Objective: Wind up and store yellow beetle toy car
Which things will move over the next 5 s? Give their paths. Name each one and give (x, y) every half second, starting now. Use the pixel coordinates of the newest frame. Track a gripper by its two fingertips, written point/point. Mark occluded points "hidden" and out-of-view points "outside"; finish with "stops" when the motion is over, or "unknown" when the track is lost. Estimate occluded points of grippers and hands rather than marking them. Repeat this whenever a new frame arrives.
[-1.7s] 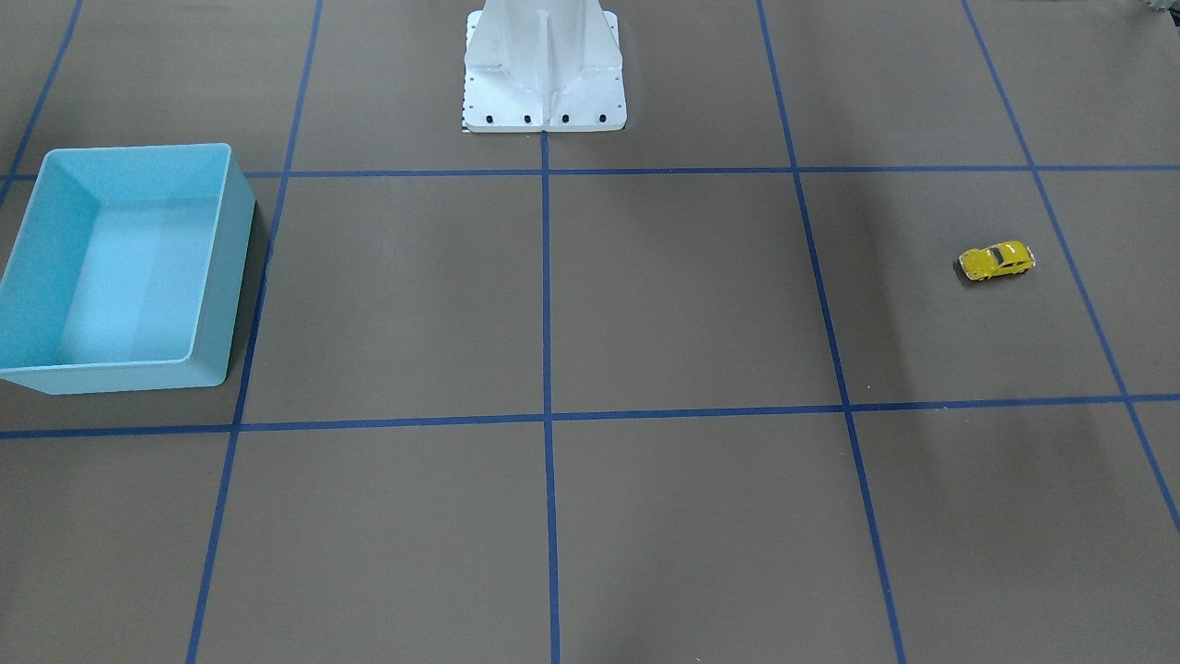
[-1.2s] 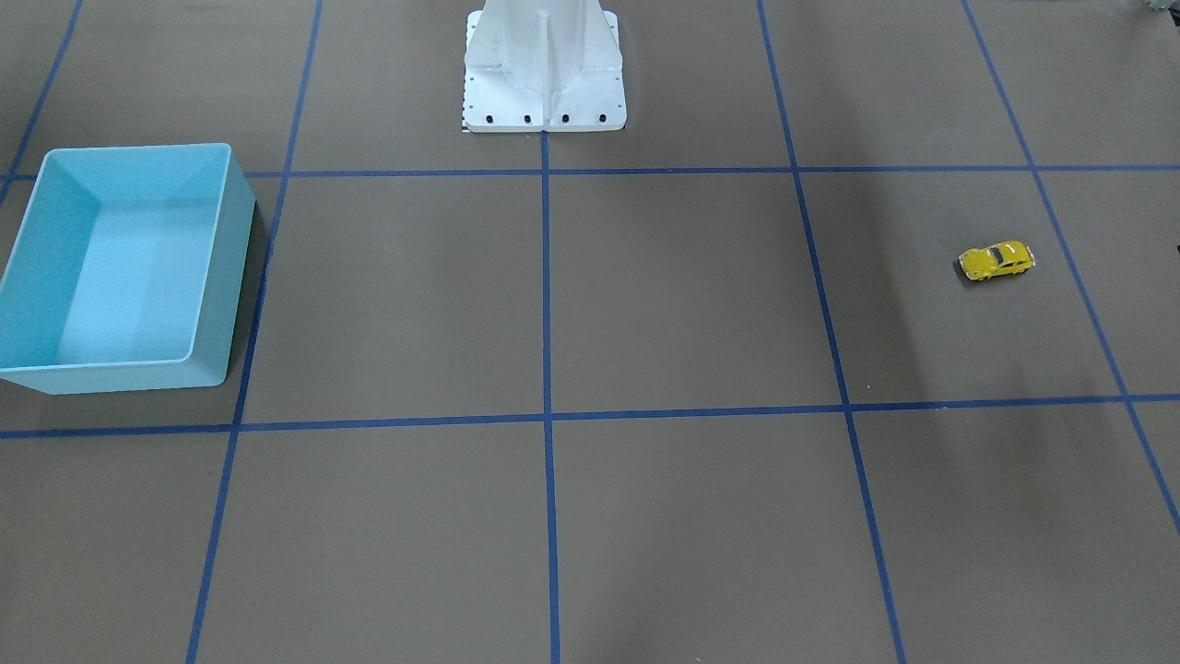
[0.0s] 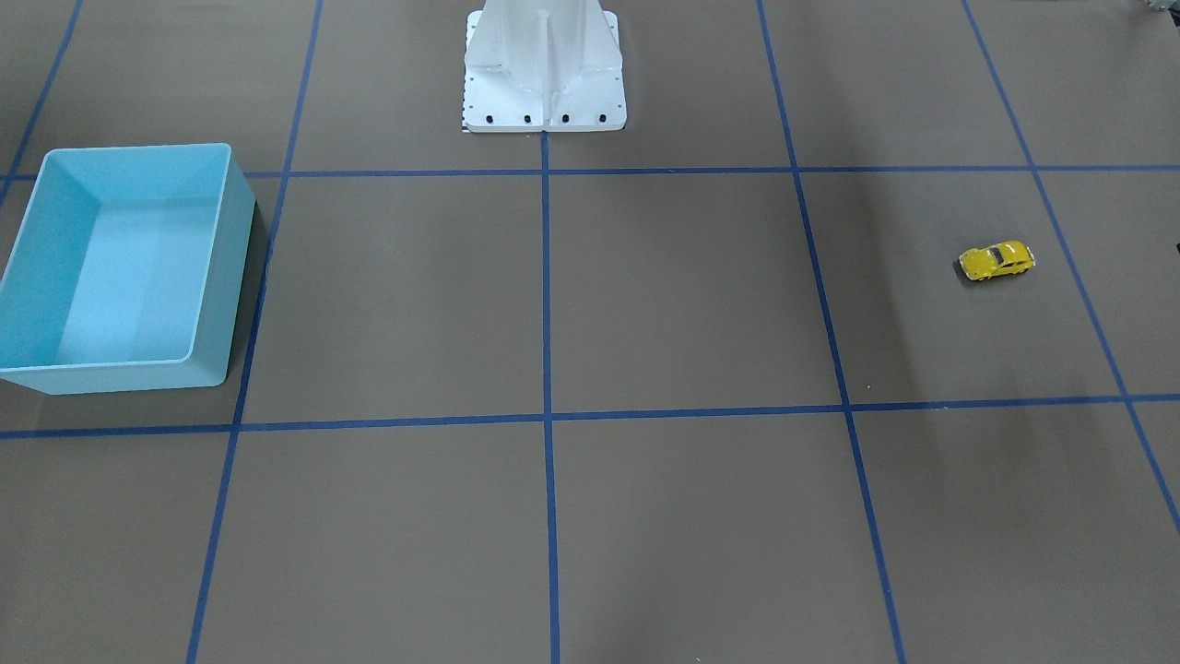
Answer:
robot's left gripper: outside outside outside (1168, 273)/(1099, 249) (1081, 259)/(1023, 224) (1073, 252)/(1022, 207) (1077, 251)/(1036, 199) (1085, 250)/(1049, 199) (1084, 271)/(1047, 221) (1078, 276)/(1043, 226) (1043, 270)/(1013, 219)

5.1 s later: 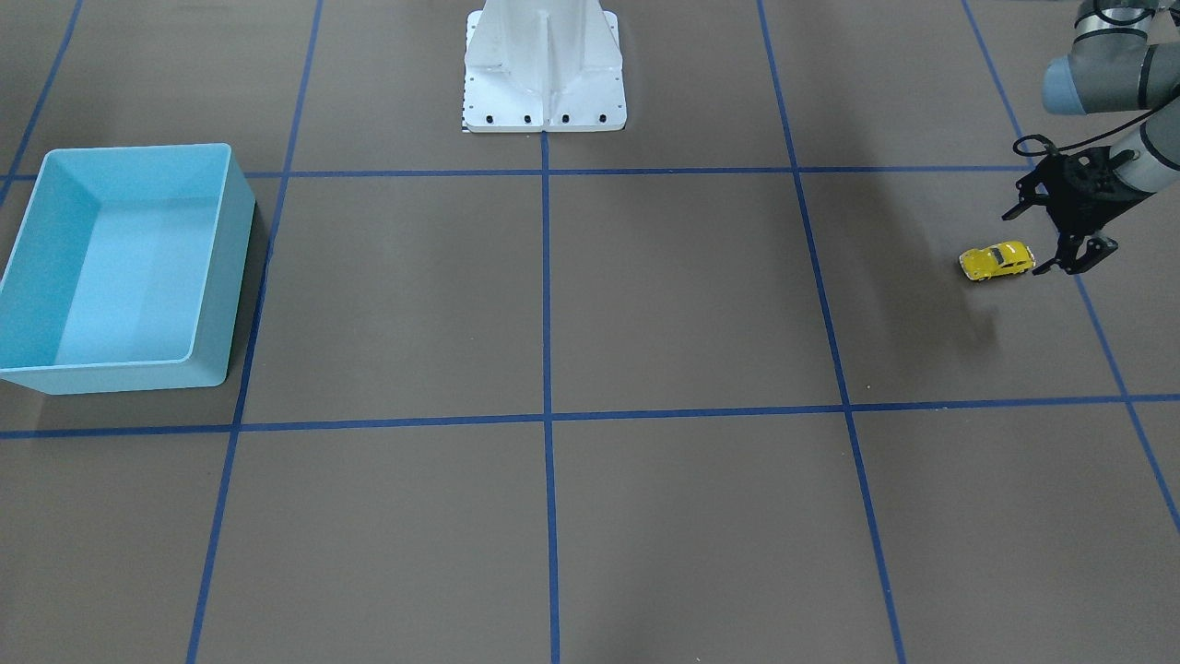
yellow beetle toy car: (996, 260) (996, 260) (996, 260) (996, 260) (996, 260) (995, 259) (993, 258) (991, 257) (963, 261) (936, 266) (918, 269)
robot's left gripper: (1035, 269)/(1007, 219) (1028, 275)/(1001, 226) (1020, 277)/(995, 228) (1007, 277)/(984, 229) (999, 282)/(978, 235) (990, 283)/(970, 238) (984, 279)/(968, 242) (975, 272)/(964, 246) (946, 269)/(937, 241) (909, 278)/(902, 250) (890, 290)/(884, 262)

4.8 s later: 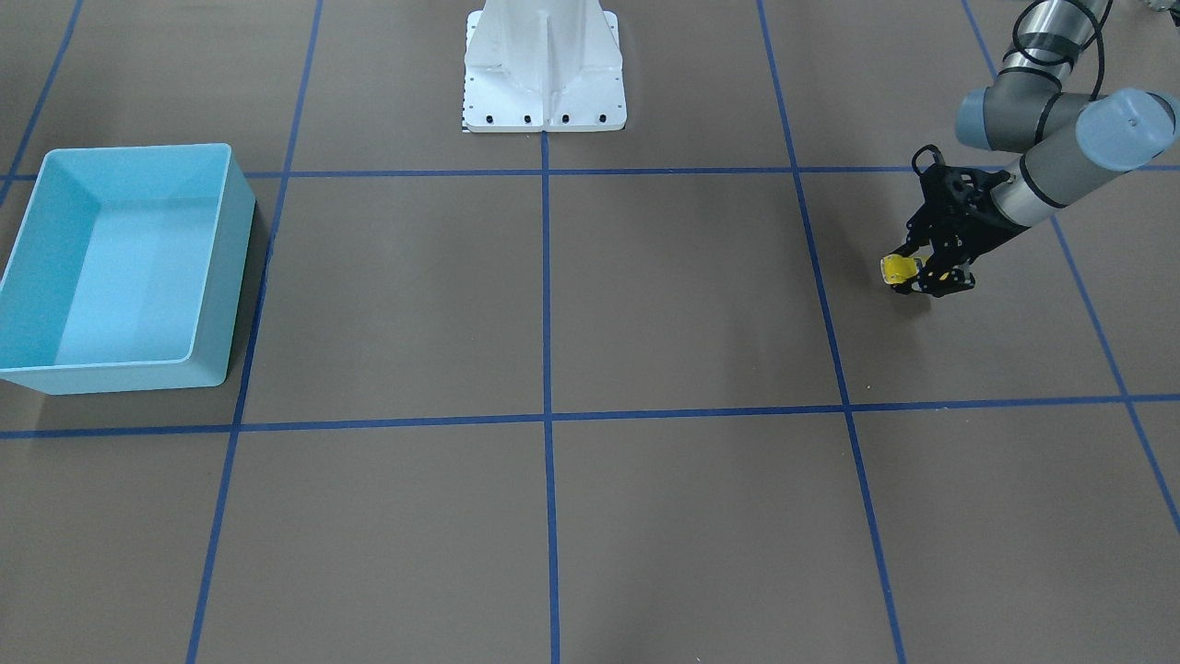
yellow beetle toy car: (918, 269) (918, 269) (918, 269) (926, 265) (936, 260) (945, 254) (954, 249) (961, 247) (967, 246) (973, 248) (952, 248)
robot's left gripper: (894, 288)/(889, 260) (889, 289)/(884, 260) (894, 285)/(889, 257) (904, 279)/(899, 250) (912, 276)/(908, 248) (922, 270)/(917, 243) (931, 266)/(926, 238) (939, 263)/(934, 236) (945, 262)/(939, 235) (953, 264)/(946, 237) (956, 265)/(950, 238)

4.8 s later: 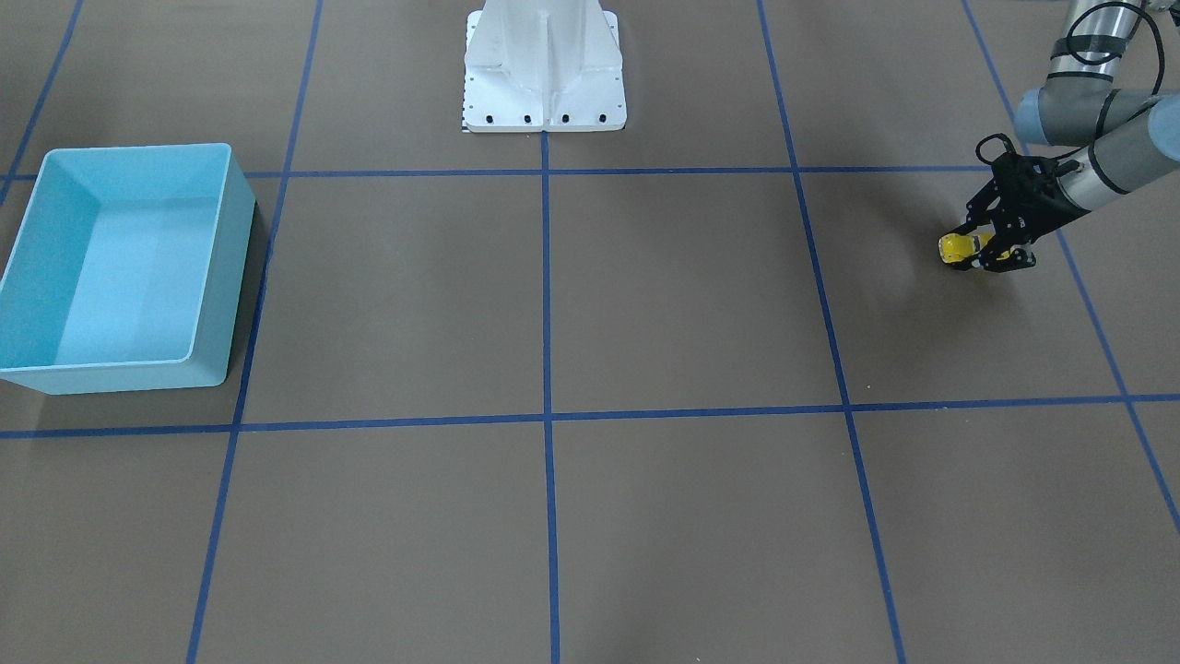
yellow beetle toy car: (977, 249) (907, 247) (836, 244) (735, 239) (612, 232) (575, 231) stops
robot's left gripper: (955, 265)/(948, 238) (959, 268)/(950, 235) (974, 274)/(959, 225) (979, 275)/(963, 226) (982, 275)/(964, 226) (982, 276)/(964, 226) (1042, 281)/(1009, 231) outside/(1144, 210) outside outside outside
robot's right gripper: outside outside outside outside outside outside outside outside outside outside (22, 300)/outside

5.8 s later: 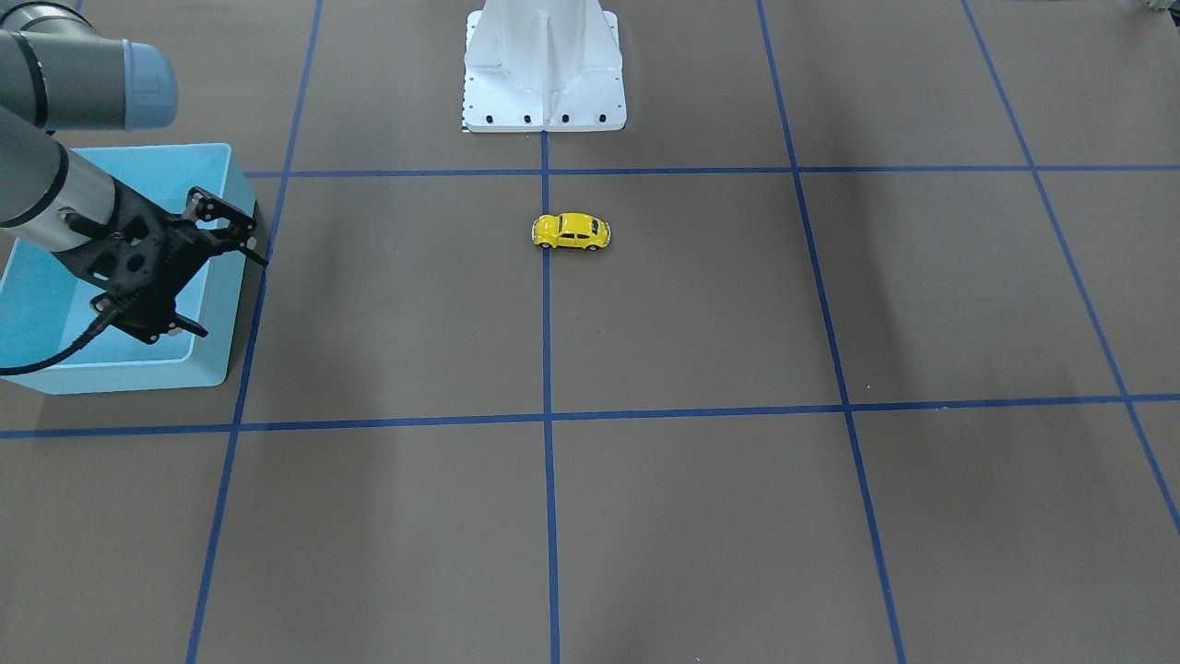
yellow beetle toy car: (570, 231) (570, 231) (570, 231) (570, 231) (570, 231) (570, 231) (570, 231) (569, 233) (565, 243) (562, 253) (461, 273)
robot's right gripper: (264, 266)/(210, 330) (394, 272)/(365, 341) (509, 259)/(480, 317) (537, 231)/(518, 286) (526, 233)/(514, 287) (526, 221)/(521, 276) (546, 197)/(543, 249) (548, 203)/(545, 249) (554, 211)/(550, 250) (550, 227)/(546, 255) (482, 278)/(471, 311)

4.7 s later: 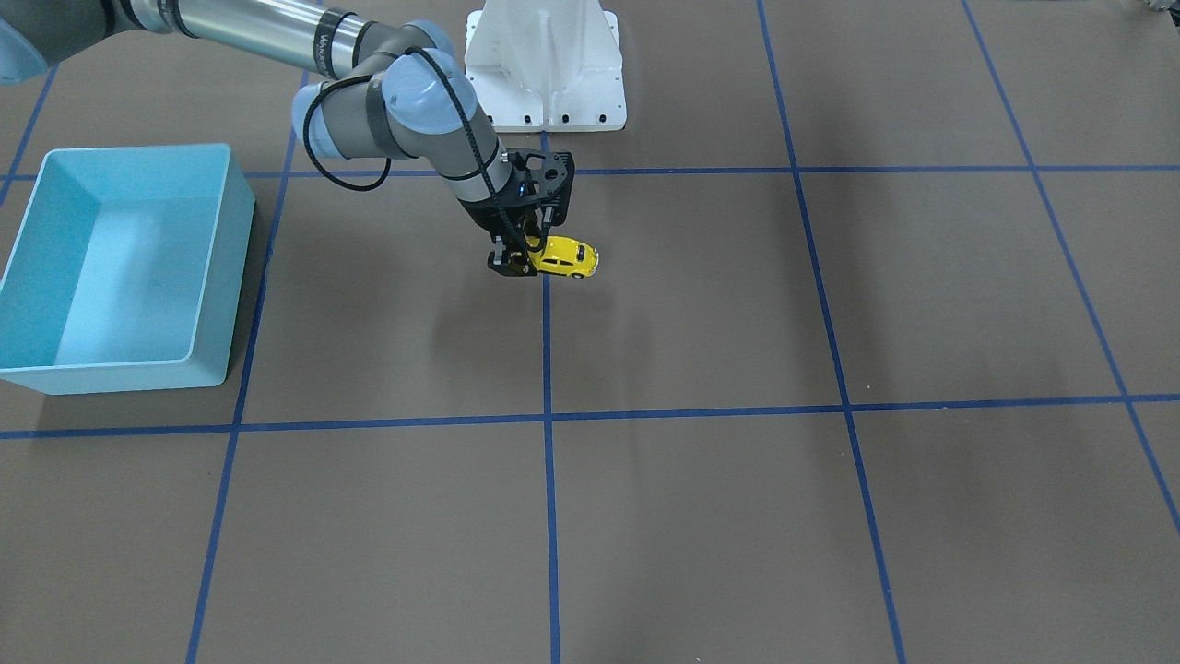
yellow beetle toy car: (560, 256) (401, 282) (242, 308) (91, 331) (69, 307) (75, 312) (91, 328) (107, 343) stops
robot's right gripper: (538, 242)/(533, 272) (424, 298)/(408, 332) (234, 315)/(206, 353) (98, 304)/(65, 338) (71, 277)/(39, 308) (75, 271)/(43, 303) (81, 250)/(25, 307) (5, 274)/outside outside outside outside

